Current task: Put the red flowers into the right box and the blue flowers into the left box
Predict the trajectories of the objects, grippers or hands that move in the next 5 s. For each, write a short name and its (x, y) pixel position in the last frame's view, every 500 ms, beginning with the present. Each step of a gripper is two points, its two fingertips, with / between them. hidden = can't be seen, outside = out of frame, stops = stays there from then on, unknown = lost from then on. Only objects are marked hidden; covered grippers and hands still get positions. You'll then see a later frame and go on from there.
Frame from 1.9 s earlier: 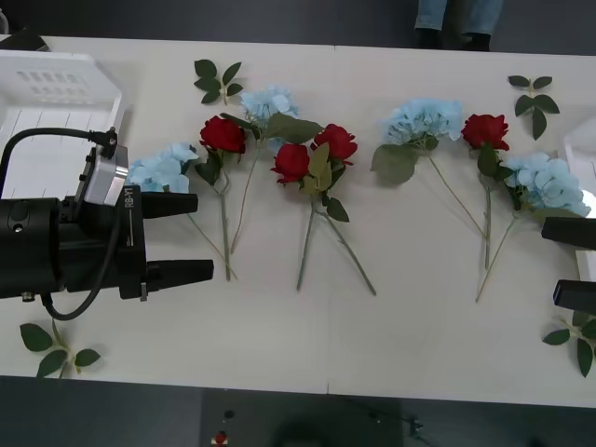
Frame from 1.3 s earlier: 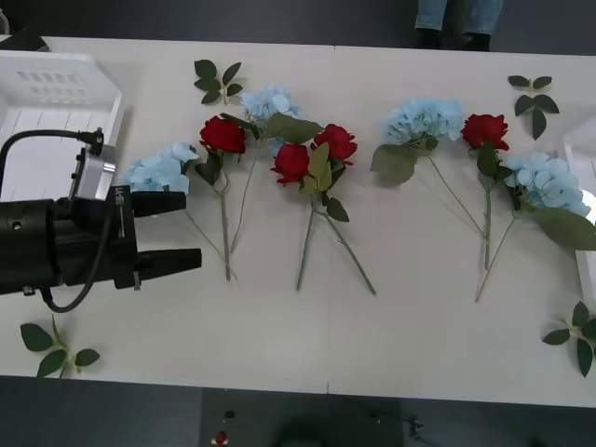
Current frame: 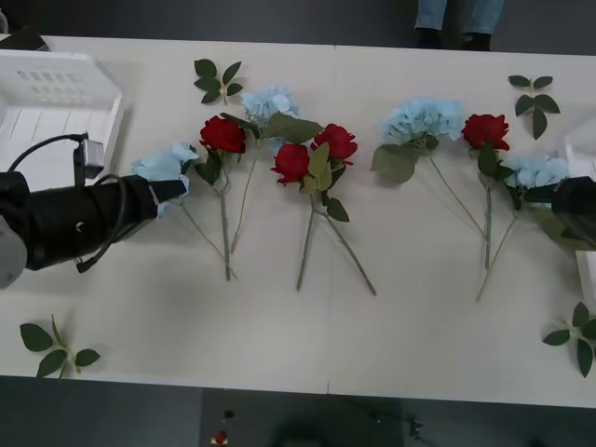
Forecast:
blue hydrangea: (170, 194) (170, 194) (170, 194) (168, 193) (165, 190) (162, 182) (158, 163) (81, 113) (5, 63) (73, 135) (73, 136)
blue hydrangea: (540, 209) (540, 209) (540, 209) (536, 206) (542, 191) (550, 170) (562, 142) (532, 151) (503, 160) (422, 140) (365, 121)
robot's left gripper: (182, 189)/(152, 213) (159, 198)/(114, 230) (182, 191)/(136, 217) (171, 198)/(127, 222) (175, 194)/(147, 210) (168, 190)/(168, 190) (148, 171)/(148, 171) outside outside (22, 93)/outside (97, 191)/(38, 176)
robot's right gripper: (528, 198)/(562, 232) (494, 198)/(524, 232) (490, 200)/(519, 229) (506, 216)/(507, 217) (504, 215)/(505, 216) (524, 181)/(525, 181) (548, 166)/(548, 166) (538, 177)/(538, 177) (467, 203)/(467, 203) (404, 184)/(404, 184) (350, 163)/(350, 163)

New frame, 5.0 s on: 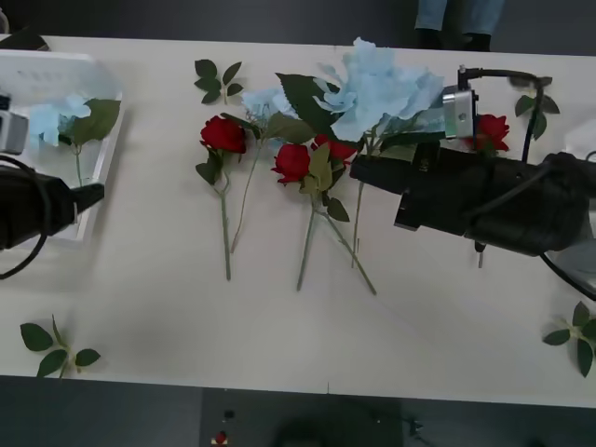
blue hydrangea: (365, 121) (350, 123) (350, 123) (350, 123) (350, 123) (350, 123) (343, 117) (252, 79) (122, 48) (19, 36) (10, 61)
robot's left gripper: (97, 191)/(38, 176) (157, 274)/(127, 232) (236, 288)/(226, 237) (325, 303)/(307, 266) (359, 243)/(331, 214) (375, 222)/(366, 214) (368, 212)/(368, 212) (311, 172)/(311, 172) (143, 121)/(142, 120) outside outside
robot's right gripper: (350, 163)/(350, 163) (337, 166)/(338, 166) (337, 166)/(338, 166) (337, 166)/(338, 166) (337, 166)/(338, 165) (337, 166)/(338, 165) (337, 165)/(340, 161) (327, 177)/(348, 150) (335, 168)/(358, 146) (446, 172)/(469, 175) (513, 163)/(552, 175)

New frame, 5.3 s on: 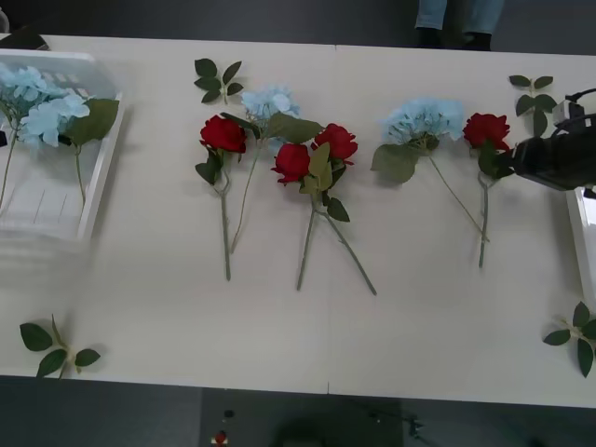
red rose: (487, 170) (484, 170) (485, 170) (490, 174) (508, 162) (594, 97) hidden hidden hidden hidden hidden
red rose: (221, 173) (221, 173) (221, 173) (220, 173) (211, 166) (183, 132) (157, 131) (184, 126) (274, 111) (336, 94) (344, 73)
robot's left gripper: outside (118, 140)/(68, 134) (224, 171)/(176, 162) (240, 183)/(202, 175) (221, 178)/(221, 178) (183, 140)/(182, 140) (129, 145)/(129, 145) (186, 162)/(186, 161) (289, 129)/(289, 129) (354, 118)/(354, 118) (361, 88)/(361, 88)
robot's right gripper: (497, 163)/(538, 178) (465, 164)/(507, 177) (468, 167)/(504, 178) (489, 174)/(489, 175) (503, 165)/(503, 166) outside outside outside (526, 153)/(568, 158) (472, 168)/(497, 158) (486, 263)/(485, 228)

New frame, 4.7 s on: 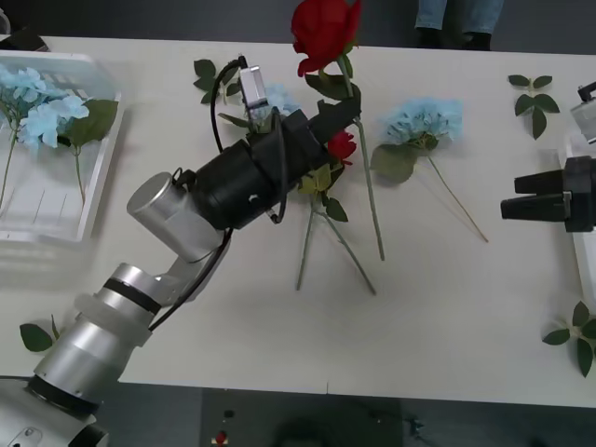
red rose: (340, 86) (347, 65) (372, 70) (377, 71) (377, 71) (377, 73) (423, 72) (492, 67) hidden hidden (593, 154)
robot's left gripper: (356, 102)/(356, 102) (365, 82)/(365, 82) (395, 93)/(395, 93) (397, 96)/(397, 96) (397, 96)/(397, 96) (396, 95)/(390, 97) (279, 130)/(274, 124) (186, 159)/(163, 138) (259, 157)/(226, 144) (260, 187)/(238, 177) (258, 162)/(258, 162)
robot's right gripper: (503, 204)/(515, 184) (464, 274)/(459, 233) (407, 257)/(410, 219) (361, 234)/(372, 200) (358, 213)/(365, 196) (362, 205)/(362, 204) (387, 191)/(387, 190) (567, 184)/(568, 184) outside outside outside

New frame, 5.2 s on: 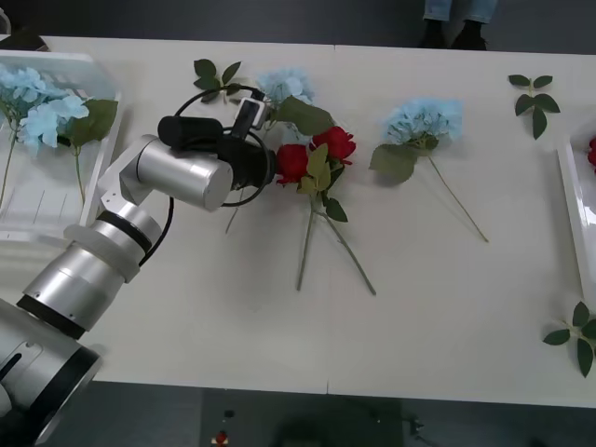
blue hydrangea: (281, 125) (203, 65) (6, 19) (5, 102) (14, 164) hidden hidden hidden (14, 165) stops
blue hydrangea: (423, 151) (423, 151) (423, 151) (423, 151) (423, 151) (418, 150) (421, 136) (432, 113) (424, 96) (369, 104) (343, 86)
robot's left gripper: (264, 155)/(263, 155) (187, 109)/(187, 109) outside outside outside (177, 147)/(139, 142) (282, 203)/(246, 182) (264, 179)/(234, 155) (250, 226)/(243, 193) (329, 214)/(317, 187) (347, 217)/(339, 196)
robot's right gripper: outside (533, 161)/(572, 166) (463, 150)/(502, 141) (422, 164)/(460, 154) (405, 168)/(440, 159) (421, 165)/(423, 164) (416, 136)/(417, 136) (444, 122)/(445, 122) (410, 133)/(410, 133) (353, 141)/(353, 141) (326, 120)/(327, 120)

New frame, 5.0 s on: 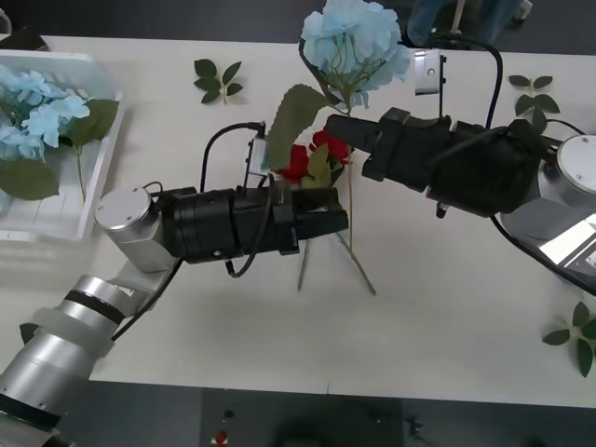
blue hydrangea: (343, 86) (336, 84) (330, 81) (290, 72) (153, 39) hidden hidden hidden (14, 104) stops
robot's left gripper: (347, 217)/(339, 196) (364, 211)/(359, 202) (368, 200)/(368, 200) (341, 186)/(341, 186) (186, 126)/(186, 126) outside outside (5, 113)/outside (181, 107)/(133, 105) (276, 169)/(232, 146) (300, 208)/(261, 184)
robot's right gripper: (326, 120)/(327, 120) (324, 119)/(324, 119) (324, 119)/(324, 119) (316, 122)/(332, 116) (314, 123)/(335, 115) (369, 139)/(390, 135) (427, 153)/(453, 153) (492, 158)/(498, 140) (519, 206)/(519, 161) (508, 212)/(508, 166) (508, 210)/(508, 164)

